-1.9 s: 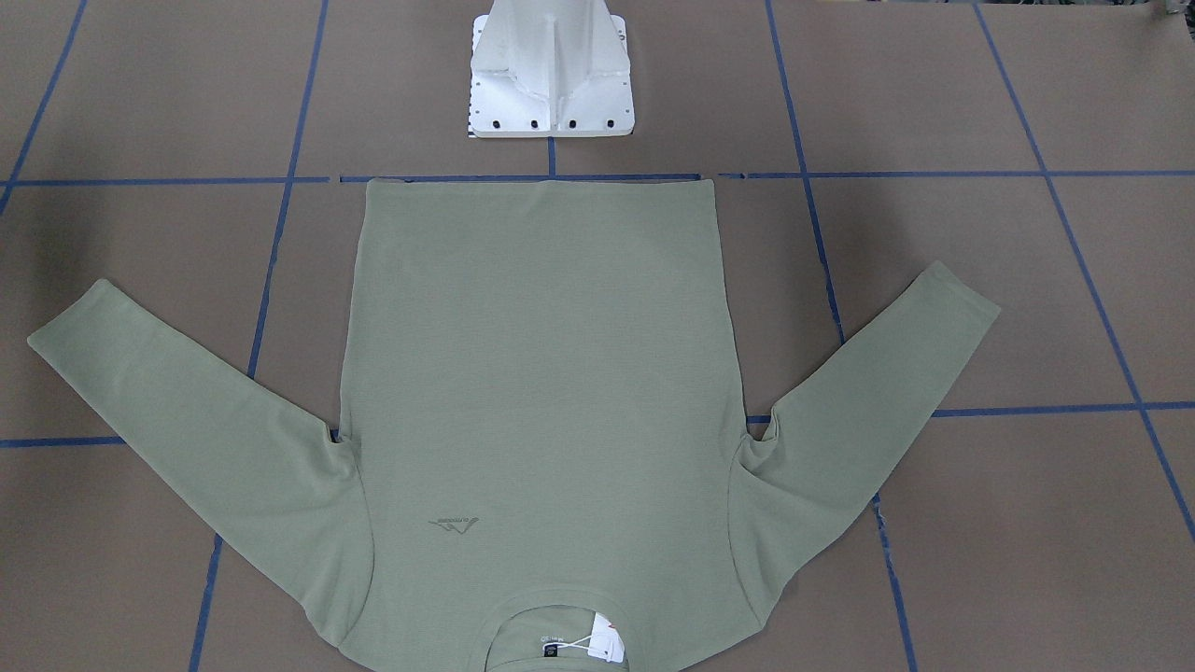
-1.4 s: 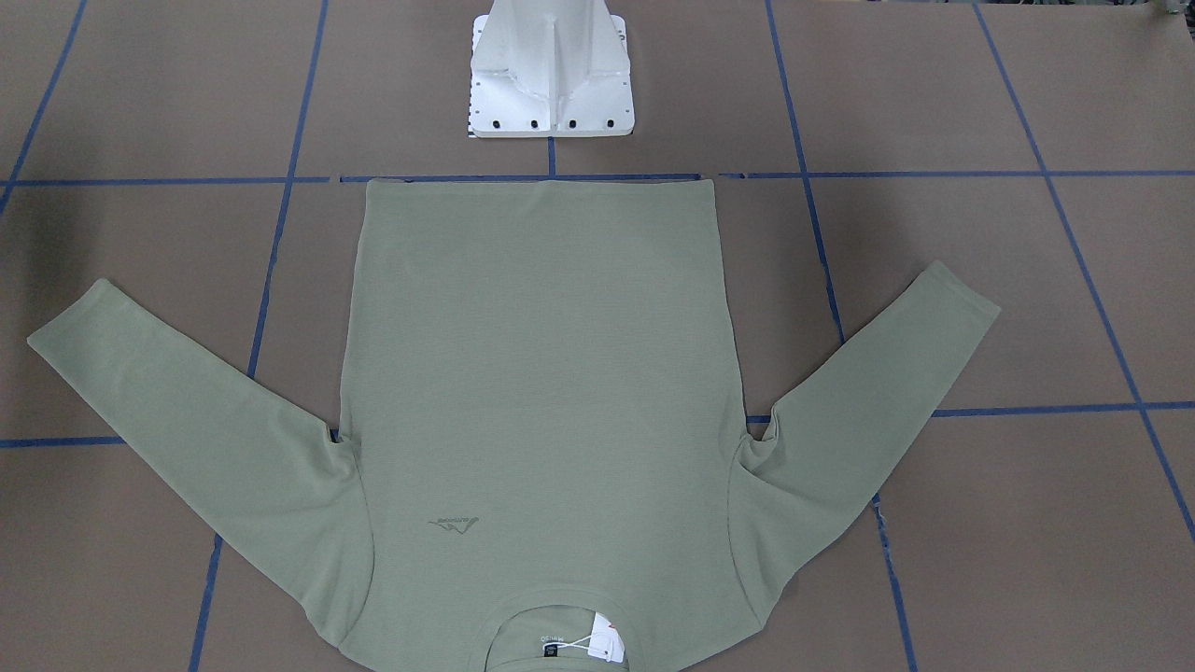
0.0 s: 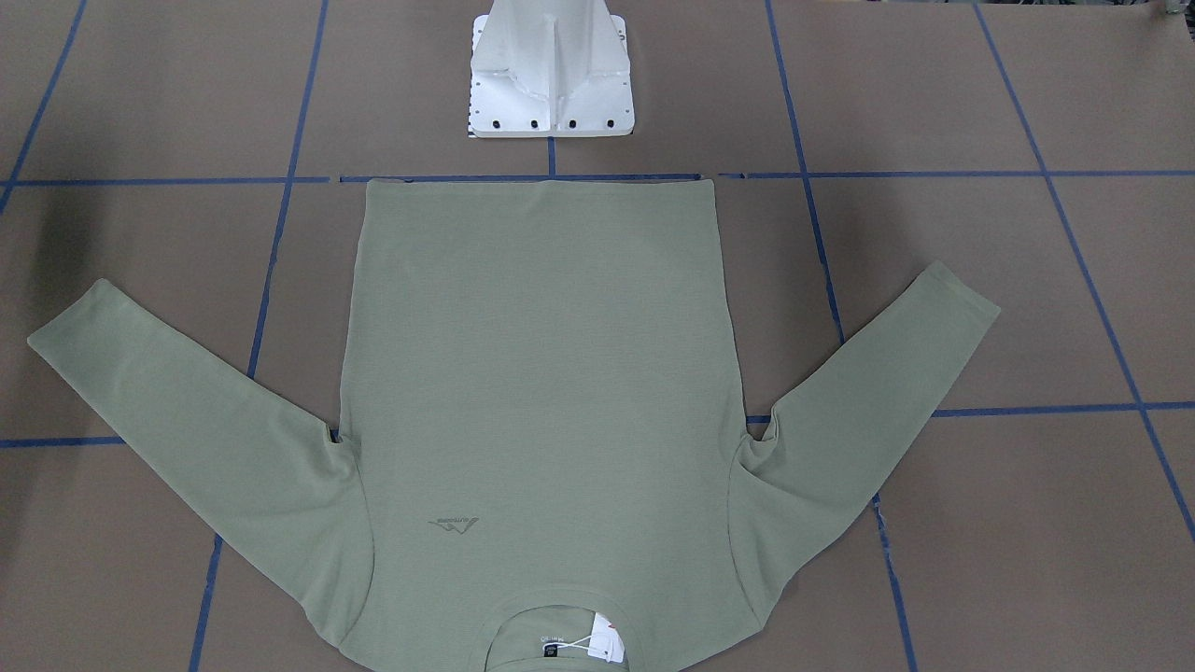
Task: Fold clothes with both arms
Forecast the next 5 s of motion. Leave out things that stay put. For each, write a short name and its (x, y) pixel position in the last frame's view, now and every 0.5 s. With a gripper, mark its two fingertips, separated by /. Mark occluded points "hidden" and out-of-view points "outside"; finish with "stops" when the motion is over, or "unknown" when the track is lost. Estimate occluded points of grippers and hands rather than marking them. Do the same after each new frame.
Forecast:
green long-sleeve shirt: (536, 437) (536, 437) (536, 437) (536, 437) (536, 437) (536, 437) (536, 437) (538, 437) (555, 438) (575, 439) (581, 438)
robot's right gripper: (15, 325)/outside (46, 327)/outside (53, 332)/(1, 331) (54, 335)/(5, 333) (61, 341)/(13, 340) (59, 345)/(21, 344) (45, 344)/(42, 344) (66, 336)/(64, 336) (177, 339)/(176, 339) (432, 354)/(430, 353) (665, 367)/(662, 366)

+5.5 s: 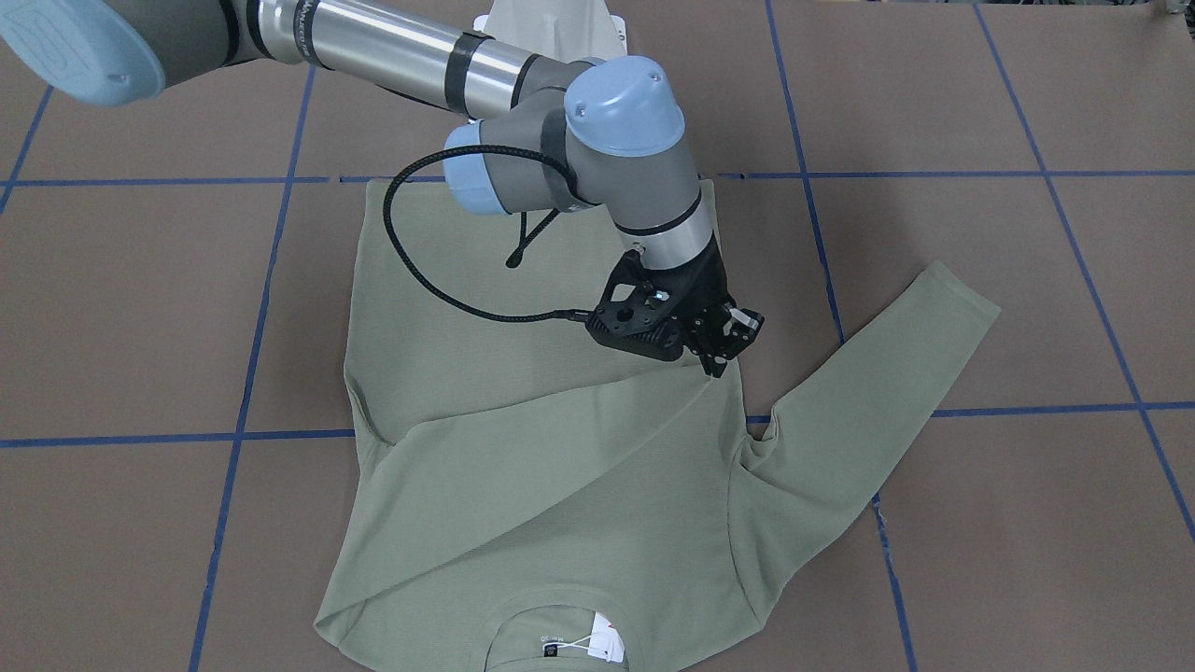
robot's left gripper: outside outside (1154, 301)/(1093, 277) (1059, 305)/(1011, 292) (1030, 306)/(985, 295) (1013, 304)/(971, 293) (1009, 309)/(967, 298) (1010, 313)/(969, 303) (998, 313)/(976, 308) (980, 307)/(979, 307) (919, 284)/(918, 284)
robot's right gripper: (730, 382)/(728, 382) (754, 408)/(732, 402) (773, 403)/(699, 387) (593, 420)/(531, 401) (436, 407)/(380, 390) (416, 409)/(362, 391) (414, 408)/(360, 391) (415, 405)/(361, 388) (412, 394)/(358, 379) (410, 389)/(357, 375) (356, 376)/(306, 363)

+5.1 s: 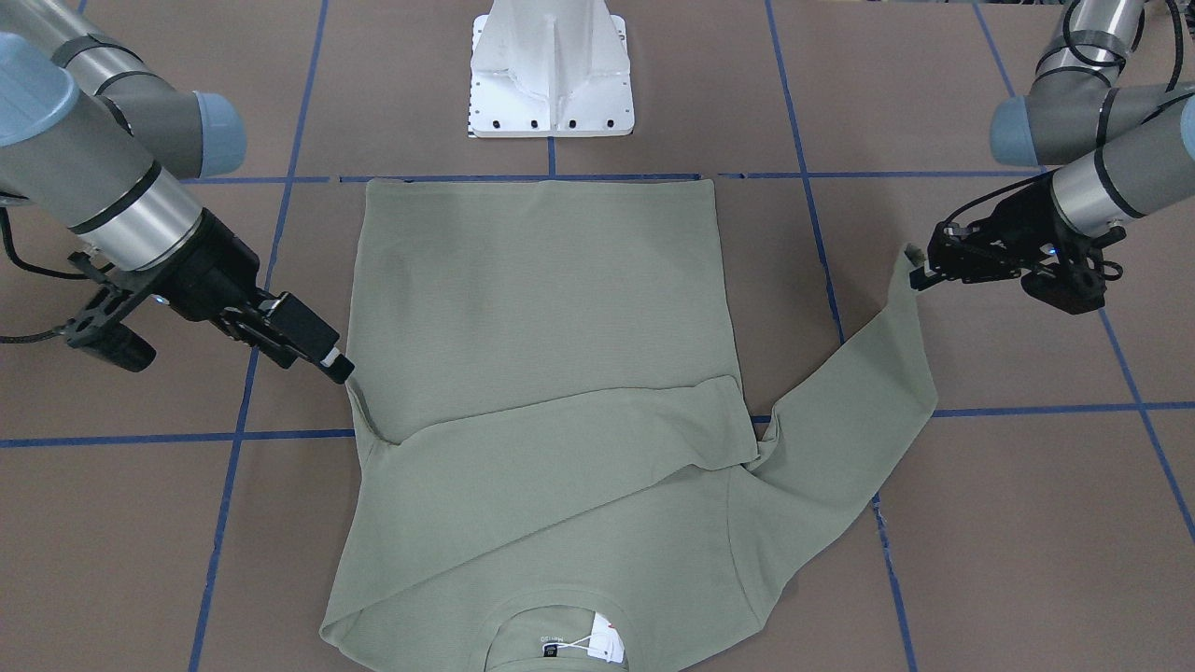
green long-sleeve shirt: (581, 437) (568, 435) (555, 434) stops
robot's left gripper: (899, 287)/(899, 287) (732, 332)/(731, 332) (499, 407)/(497, 407) (402, 435)/(401, 435) (376, 428)/(373, 428) (366, 409)/(316, 409) (420, 373)/(370, 368) (582, 360)/(538, 350) (697, 345)/(657, 333) (709, 343)/(667, 330) (709, 342)/(667, 329)
robot's right gripper: (338, 377)/(288, 365) (166, 380)/(112, 374) (53, 366)/outside (39, 363)/outside (36, 361)/outside (37, 365)/outside (92, 355)/(40, 349) (267, 303)/(219, 291) (381, 217)/(336, 205) (398, 200)/(359, 184) (394, 205)/(358, 189)

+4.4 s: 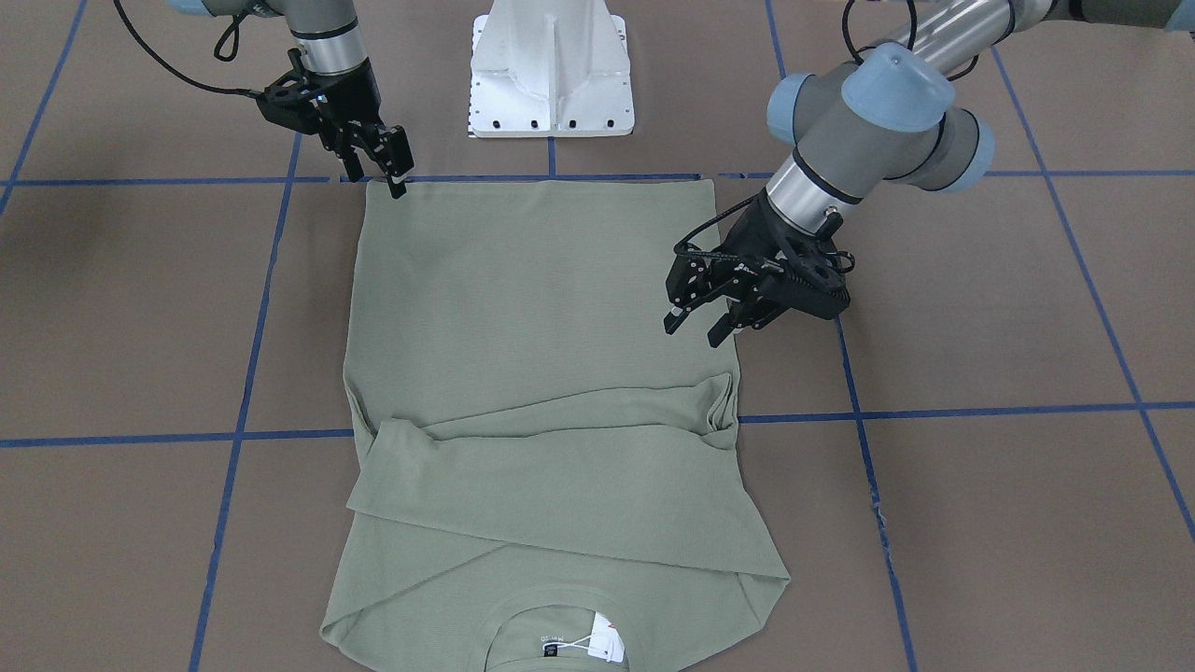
robot's left gripper: (709, 343)/(668, 330) (709, 342)/(667, 329) (710, 343)/(668, 330) (711, 345)/(669, 332) (710, 344)/(668, 331) (709, 344)/(667, 331) (680, 289)/(643, 283) (699, 214)/(666, 214) (710, 182)/(678, 187) (715, 181)/(685, 187) (709, 183)/(696, 186)
robot's right gripper: (399, 198)/(359, 183) (394, 206)/(358, 189) (396, 202)/(363, 186) (392, 202)/(361, 186) (389, 202)/(361, 188) (381, 194)/(375, 191) (382, 184)/(381, 183) stops

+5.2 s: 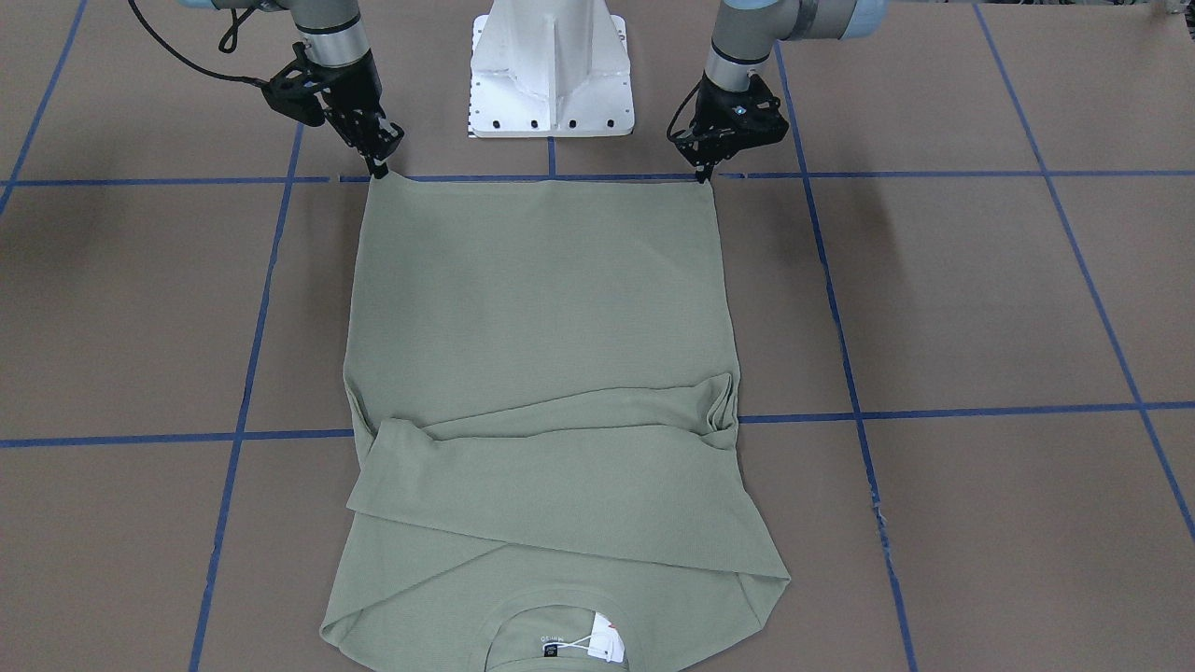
green long-sleeve shirt: (549, 433) (550, 419) (551, 404) (551, 384) (551, 372) (553, 401) (556, 429) (556, 441) stops
robot's left gripper: (701, 182)/(700, 182) (698, 164)/(697, 164) (690, 92)/(689, 92) (683, 75)/(682, 75) (694, 159)/(693, 159) (746, 289)/(745, 289) (784, 417)/(783, 417) (794, 487)/(794, 487) (793, 496)/(790, 496) (800, 494)/(778, 498) (800, 486)/(778, 489)
robot's right gripper: (382, 179)/(380, 178) (385, 172)/(384, 172) (379, 124)/(377, 123) (370, 117)/(368, 116) (362, 186)/(360, 185) (323, 332)/(321, 331) (317, 464)/(314, 462) (332, 525)/(330, 524) (335, 538)/(333, 536) (361, 542)/(322, 516) (376, 419)/(328, 390)

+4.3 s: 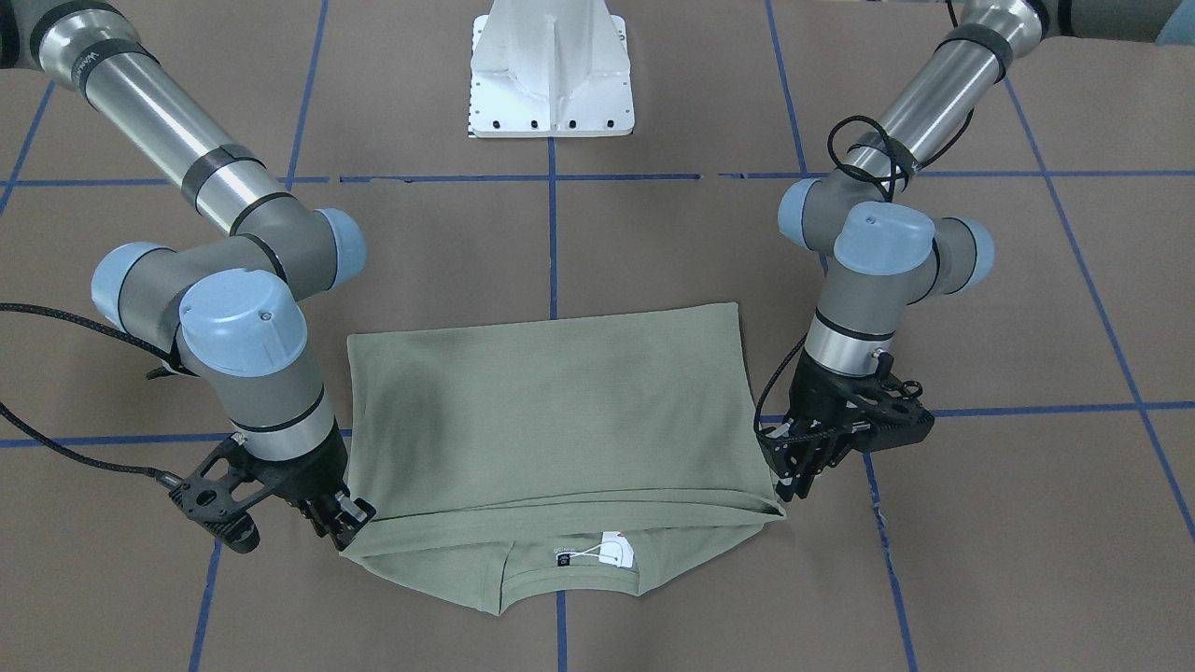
green long-sleeve shirt: (555, 446) (555, 446) (555, 446) (555, 446) (555, 446) (555, 446) (509, 378) (450, 288) (441, 276) stops
robot's left gripper: (796, 495)/(783, 498) (797, 491)/(775, 494) (802, 485)/(779, 488) (803, 484)/(781, 487) (806, 484)/(784, 487) (806, 483)/(784, 485) (775, 433)/(753, 433) (768, 362)/(740, 357) (740, 315)/(710, 309) (685, 284)/(654, 285) (675, 287)/(645, 291)
robot's right gripper: (344, 543)/(327, 531) (372, 490)/(319, 459) (387, 376)/(345, 347) (373, 366)/(337, 336) (367, 361)/(341, 340) (355, 339)/(354, 339) (338, 221)/(336, 220) (353, 94)/(352, 93) (361, 74)/(335, 61) (358, 165)/(322, 139) (339, 248)/(308, 219)

